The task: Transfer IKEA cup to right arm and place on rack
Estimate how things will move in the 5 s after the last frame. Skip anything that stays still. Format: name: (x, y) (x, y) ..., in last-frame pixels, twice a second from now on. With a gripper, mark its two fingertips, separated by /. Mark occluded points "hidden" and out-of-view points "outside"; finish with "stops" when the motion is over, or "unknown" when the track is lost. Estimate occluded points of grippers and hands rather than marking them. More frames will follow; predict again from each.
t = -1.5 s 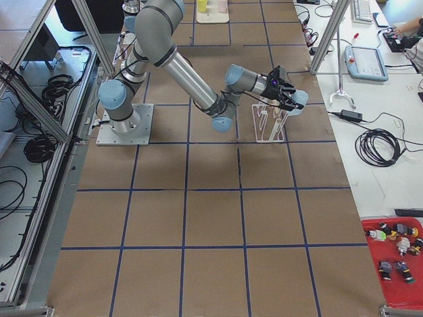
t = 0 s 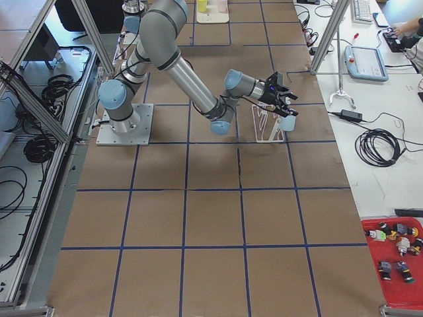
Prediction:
robot's right gripper: (298, 100)/(298, 115) (302, 90)/(302, 106) (300, 77)/(299, 93) (286, 70)/(286, 86) (262, 59)/(262, 74) (239, 51)/(240, 65) (229, 43)/(231, 56) (226, 39)/(228, 53) stops

